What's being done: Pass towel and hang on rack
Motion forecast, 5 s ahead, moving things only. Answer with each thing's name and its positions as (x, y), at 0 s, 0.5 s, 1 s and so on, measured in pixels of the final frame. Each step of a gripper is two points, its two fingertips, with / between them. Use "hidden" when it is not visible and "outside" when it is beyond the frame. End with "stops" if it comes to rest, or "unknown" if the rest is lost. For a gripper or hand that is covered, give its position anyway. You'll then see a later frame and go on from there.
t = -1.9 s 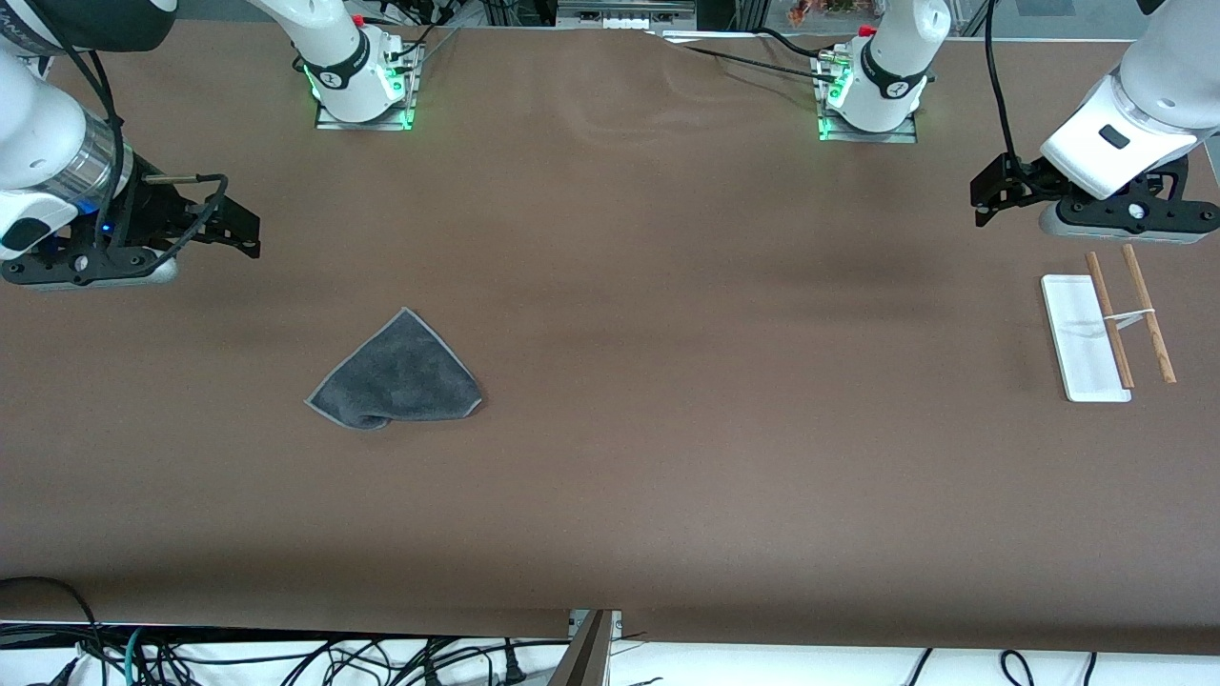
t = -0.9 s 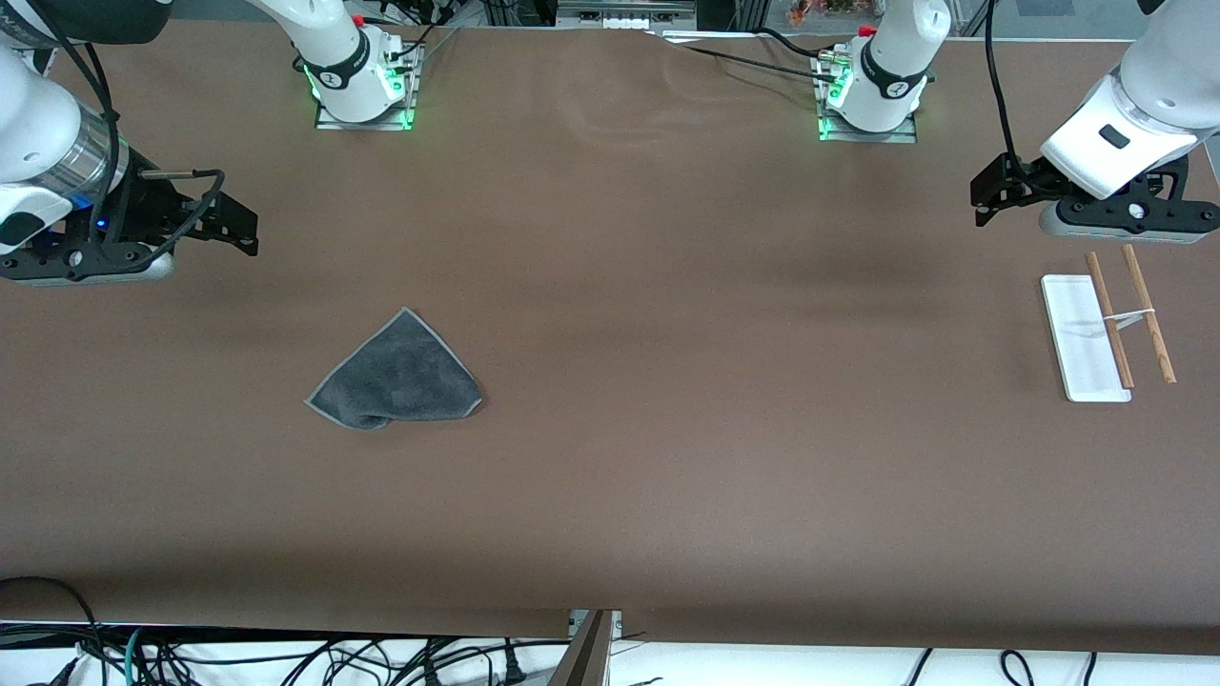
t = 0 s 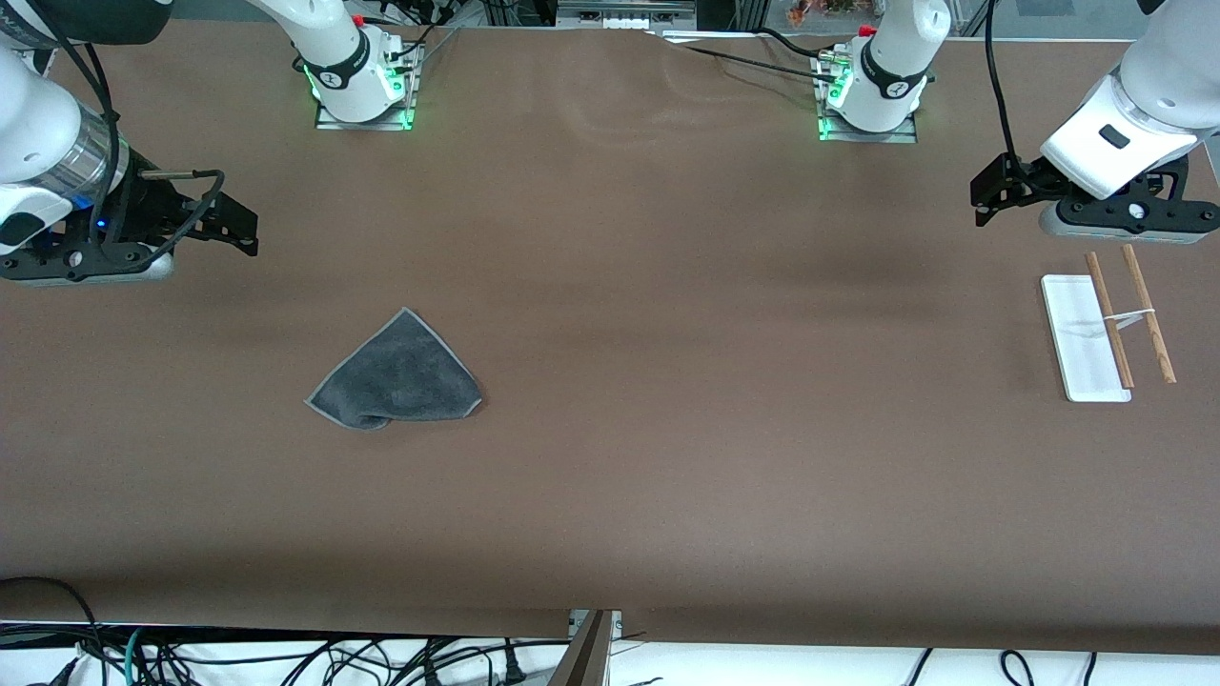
robot's right gripper: (176, 253)/(252, 249) (175, 254)/(252, 250) (169, 255)/(245, 252) (187, 263)/(262, 260) (267, 274)/(330, 284) (340, 287)/(386, 307) (389, 301)/(428, 323) (393, 307)/(432, 328) (386, 313)/(422, 332) (389, 314)/(423, 331) (406, 325)/(410, 327)

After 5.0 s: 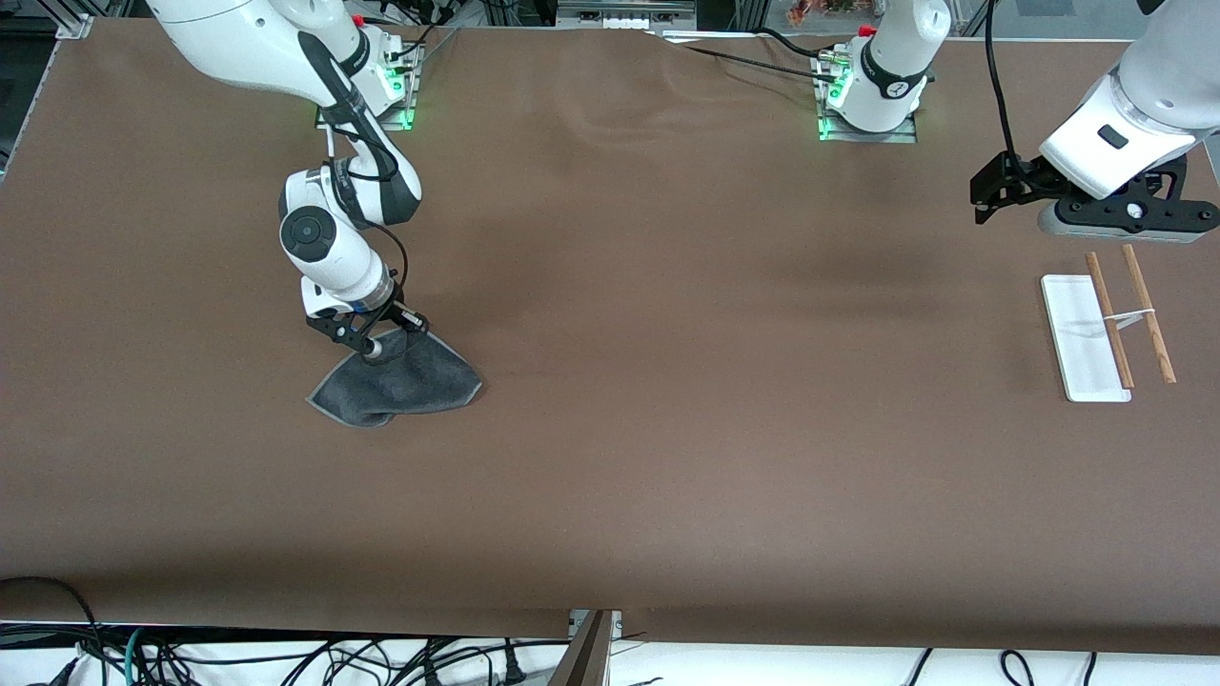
gray towel with pink underside: (396, 377) (396, 374) (415, 344) (488, 325) (589, 304) (660, 288) (687, 277) (710, 266) stops
robot's left gripper: (982, 216)/(1066, 222) (982, 216)/(1066, 222) (982, 216)/(1066, 222) (974, 225)/(1056, 231) (916, 228)/(986, 245) (881, 246)/(929, 288) (790, 266)/(824, 316) (762, 232)/(790, 293) (753, 191)/(776, 258) (751, 189)/(772, 254) (751, 229)/(756, 244)
robot's right gripper: (405, 324)/(411, 327) (405, 321)/(406, 322) (405, 294)/(406, 295) (466, 261)/(467, 262) (597, 232)/(598, 234) (676, 222)/(677, 223) (732, 206)/(732, 208) (748, 201)/(748, 203) stops

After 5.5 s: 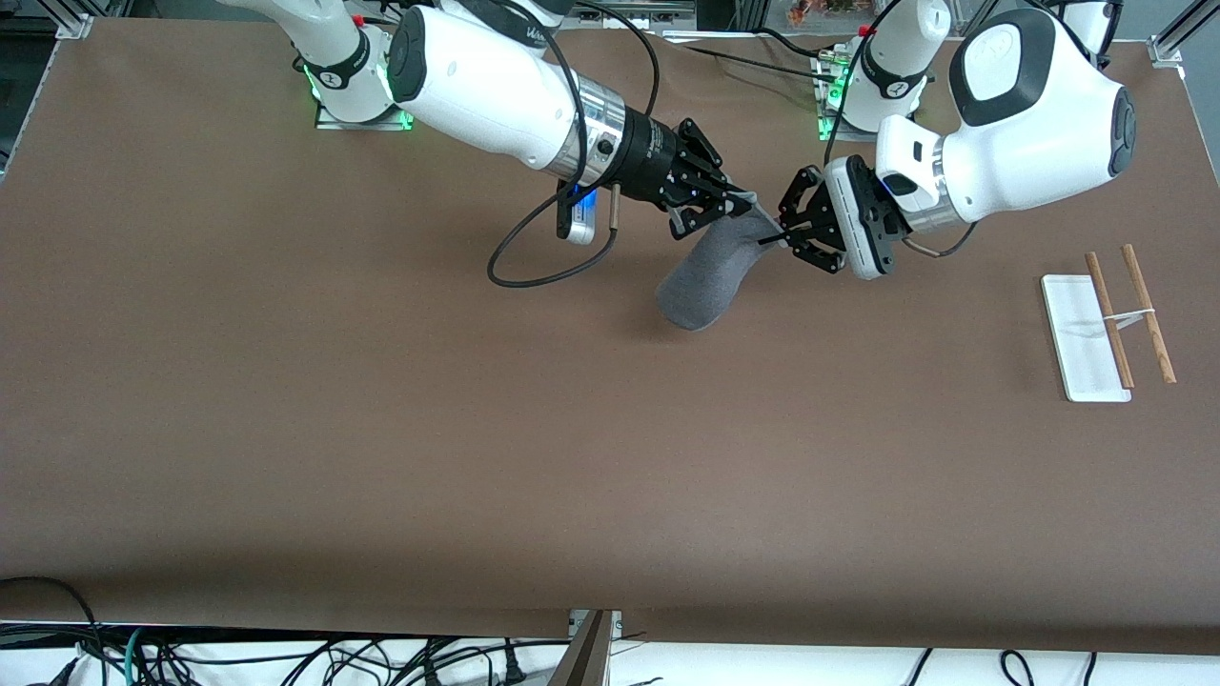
gray towel with pink underside: (717, 267) (828, 286) (961, 348) (1064, 340) (1119, 333) (1128, 329) (1121, 329) (1109, 333) stops
robot's left gripper: (759, 239)/(759, 241) (834, 263)/(835, 264) (1027, 292)/(1028, 293) (1170, 298)/(1170, 299) outside outside outside outside outside (1189, 305)/outside (1080, 304)/(1140, 355)
robot's right gripper: (745, 203)/(746, 208) (708, 213)/(707, 267) (601, 241)/(615, 306) (439, 227)/(477, 273) (275, 230)/(335, 245) (186, 257)/(259, 253) (182, 267)/(257, 260) stops

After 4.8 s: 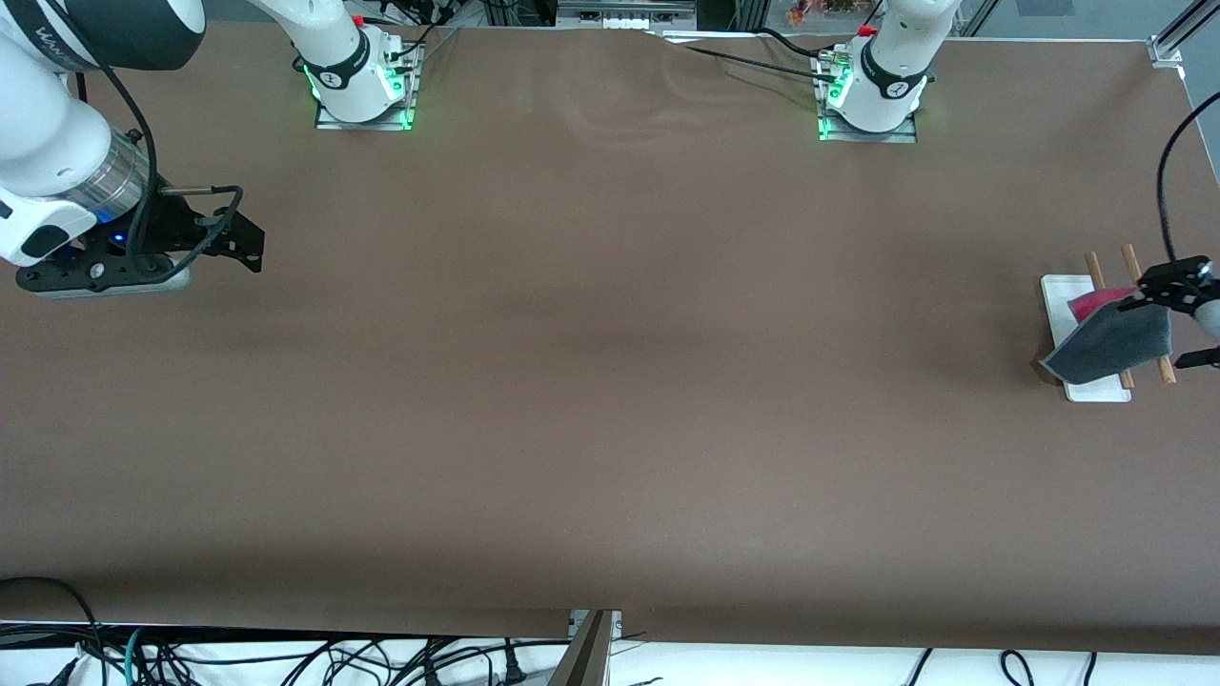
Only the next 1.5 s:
robot's left gripper: (1132, 308)/(1188, 361) (1018, 286)/(1082, 328) (963, 262)/(1038, 282) (976, 245)/(1053, 251)

